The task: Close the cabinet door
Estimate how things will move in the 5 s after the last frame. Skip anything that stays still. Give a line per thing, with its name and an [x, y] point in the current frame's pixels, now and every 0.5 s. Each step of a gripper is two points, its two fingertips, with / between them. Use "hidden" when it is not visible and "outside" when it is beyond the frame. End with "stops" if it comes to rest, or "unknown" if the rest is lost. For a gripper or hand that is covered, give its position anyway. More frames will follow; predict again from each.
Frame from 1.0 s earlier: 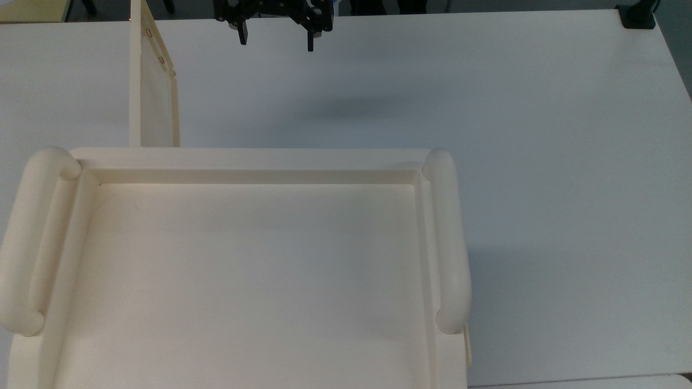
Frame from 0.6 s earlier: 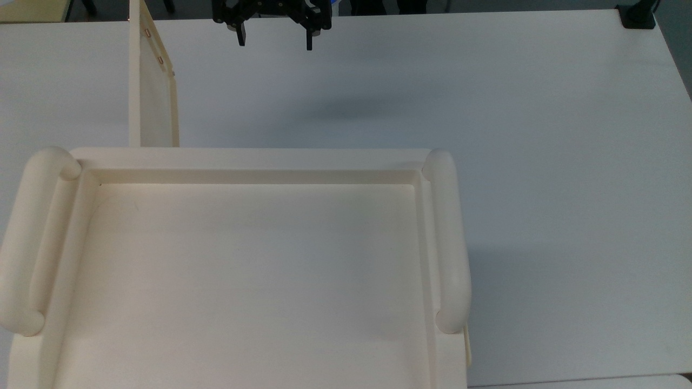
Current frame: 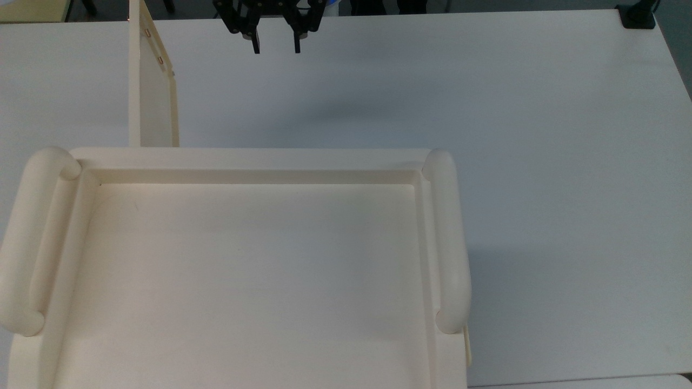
cream cabinet door: [154, 93] [154, 93] [154, 93] [154, 93] [154, 93] [158, 94] [223, 111] [281, 152] hidden hidden hidden
gripper: [260, 50]/[297, 49] [272, 49]/[273, 49] [234, 11]/[235, 11] outside [84, 24]/[85, 24] [127, 37]/[128, 37] [214, 79]/[214, 79] [253, 148]/[254, 148] [249, 149]/[250, 149] [248, 79]/[248, 79] [275, 43]/[277, 43]

